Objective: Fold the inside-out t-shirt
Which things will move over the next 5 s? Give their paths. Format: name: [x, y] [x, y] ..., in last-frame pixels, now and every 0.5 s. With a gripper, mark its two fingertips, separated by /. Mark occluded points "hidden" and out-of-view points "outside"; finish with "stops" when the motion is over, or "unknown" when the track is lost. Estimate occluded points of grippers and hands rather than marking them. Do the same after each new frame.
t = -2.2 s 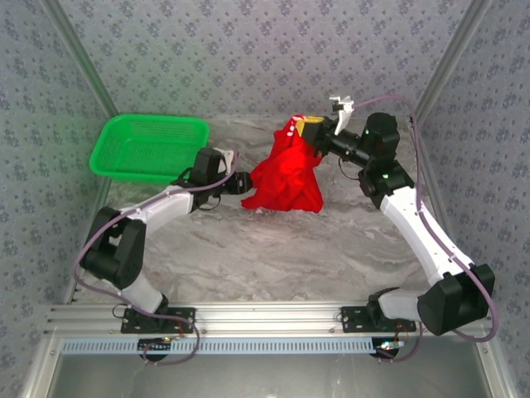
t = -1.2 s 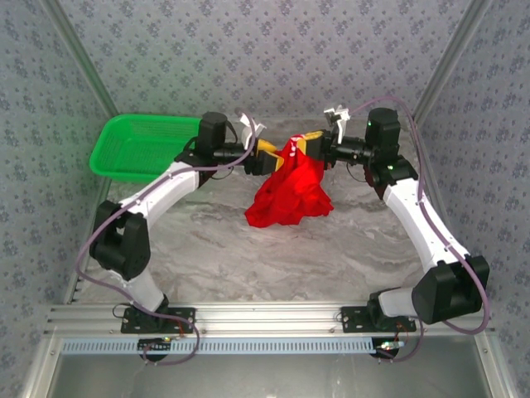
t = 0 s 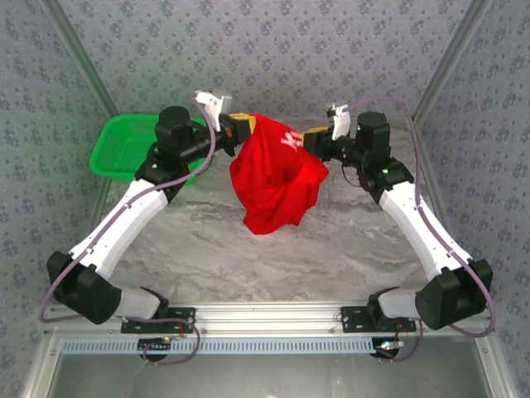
red t-shirt: [276, 174] [255, 182] [269, 177] [280, 187] [291, 198] [295, 202] [285, 188] [263, 172] [250, 174] [229, 164] [206, 157]
robot's left gripper: [254, 119]/[254, 119] [256, 115]/[256, 115] [244, 113]/[244, 113] [204, 79]/[204, 80] [260, 199]/[275, 206] [276, 198]/[279, 200] [240, 123]/[240, 123] [250, 84]/[250, 84] [247, 84]/[247, 84] [196, 59]/[196, 59] [183, 54]/[183, 54]
robot's right gripper: [302, 135]/[309, 133] [287, 188]/[308, 181] [321, 179]/[321, 179] [346, 187]/[347, 188] [343, 191]/[345, 192] [342, 191]/[343, 192] [354, 188]/[356, 189] [334, 178]/[347, 180] [277, 194]/[293, 194] [309, 182]/[310, 182] [290, 183]/[303, 183]

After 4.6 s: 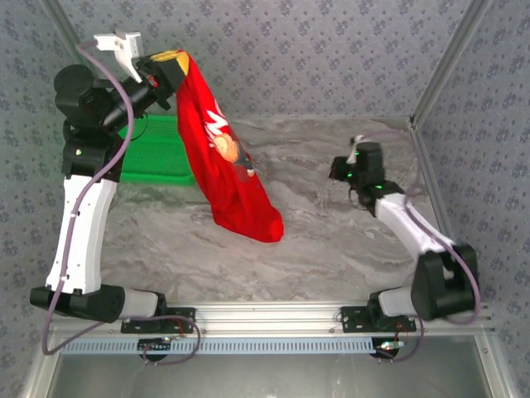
red t-shirt: [224, 162] [201, 156] [214, 158] [222, 156] [205, 146] [187, 148] [210, 153] [245, 170] [287, 201] stops
robot's left gripper: [185, 55]/[185, 55] [184, 55]/[184, 55] [184, 55]/[184, 55] [147, 55]/[147, 55] [149, 47]/[149, 47] [173, 52]/[173, 52] [186, 51]/[186, 51] [184, 64]/[184, 64] [201, 163]/[209, 161] [216, 201]/[234, 196] [237, 202]/[247, 201]
robot's right gripper: [334, 162]/[335, 163] [276, 206]/[289, 204] [254, 230]/[261, 229] [336, 164]/[337, 165] [370, 179]/[381, 183] [258, 209]/[275, 202] [225, 181]/[232, 176] [310, 156]/[311, 156] [317, 195]/[327, 193] [267, 190]/[282, 181] [278, 188]/[281, 186]

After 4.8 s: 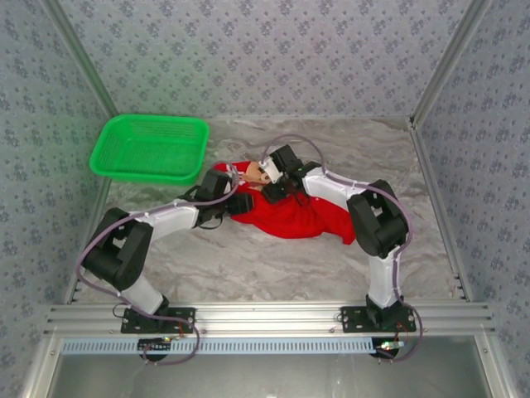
red t-shirt: [287, 204] [289, 201] [289, 193] [293, 207] [288, 216] [289, 216] [289, 216] [283, 216] [283, 217] stops
robot's left gripper: [232, 205]/[249, 202] [241, 197]/[241, 197] [222, 174]/[222, 174] [212, 225]/[212, 225] [227, 216]/[244, 218] [270, 228]/[280, 238] [270, 210]/[270, 210] [260, 205]/[260, 205] [253, 233]/[253, 233] [252, 224]/[252, 224] [247, 230]/[247, 230]
robot's right gripper: [268, 194]/[280, 185] [288, 175]/[289, 175] [319, 143]/[320, 143] [331, 158]/[333, 157] [301, 196]/[315, 190] [319, 188]/[336, 184] [317, 188]/[336, 184] [288, 215]/[304, 211] [289, 216]/[304, 212] [303, 215]/[304, 215] [325, 216]/[326, 216]

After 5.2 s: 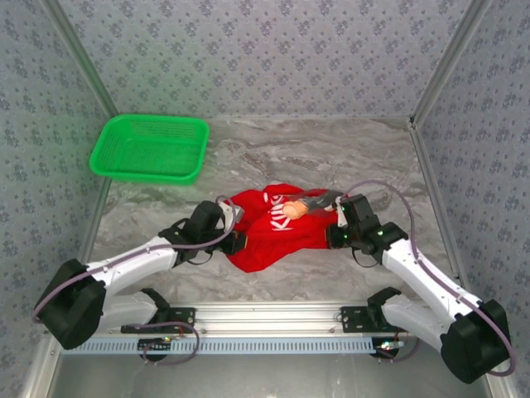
robot's left gripper: [246, 240]/[246, 240] [256, 220]/[256, 220] [242, 208]/[242, 208] [229, 200]/[239, 202] [257, 224]/[271, 232] [281, 212]/[281, 212] [271, 213]/[271, 213] [269, 216]/[269, 216] [246, 203]/[246, 203] [228, 198]/[244, 203] [258, 215]/[267, 222]
robot's right gripper: [328, 234]/[329, 234] [284, 231]/[300, 219] [277, 213]/[277, 213] [280, 208]/[281, 208] [279, 202]/[279, 202] [291, 198]/[291, 199] [289, 211]/[298, 208] [279, 225]/[292, 215] [287, 217]/[287, 216] [281, 213]/[282, 213] [281, 212]/[282, 212]

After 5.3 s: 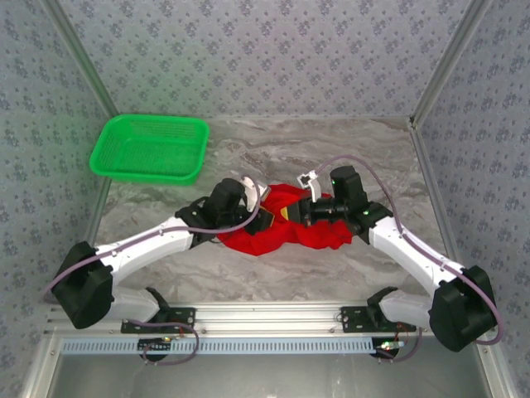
robot's left gripper: [265, 211]/[272, 216] [268, 211]/[268, 211] [270, 214]/[270, 214] [270, 214]/[270, 214] [269, 213]/[269, 213] [259, 207]/[260, 208] [257, 212]/[268, 222] [275, 213]/[277, 216] [268, 205]/[268, 205] [265, 202]/[265, 202] [264, 199]/[264, 199]
robot's right gripper: [282, 212]/[282, 212] [295, 203]/[295, 202] [297, 204]/[311, 197] [281, 221]/[284, 217] [273, 216]/[273, 216] [282, 215]/[282, 214] [283, 202]/[283, 202] [283, 203]/[283, 202] [296, 195]/[296, 195] [280, 224]/[288, 213] [271, 226]/[277, 216]

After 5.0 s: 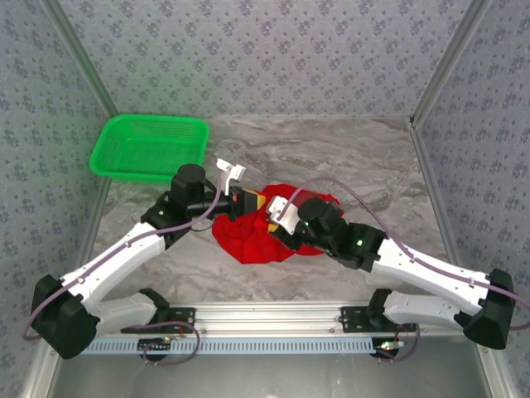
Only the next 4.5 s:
robot's left gripper: [264, 199]/[264, 199] [264, 199]/[264, 199] [265, 200]/[265, 200] [256, 192]/[258, 193] [253, 197]/[268, 206] [255, 188]/[276, 199] [265, 192]/[265, 192] [268, 200]/[268, 200] [263, 197]/[263, 197] [262, 197]/[262, 197]
robot's right gripper: [271, 225]/[277, 216] [273, 211]/[281, 201] [280, 196]/[280, 196] [287, 197]/[287, 197] [283, 186]/[283, 186] [283, 188]/[283, 188] [289, 187]/[289, 187] [300, 187]/[301, 187] [296, 201]/[303, 197] [280, 211]/[289, 202]

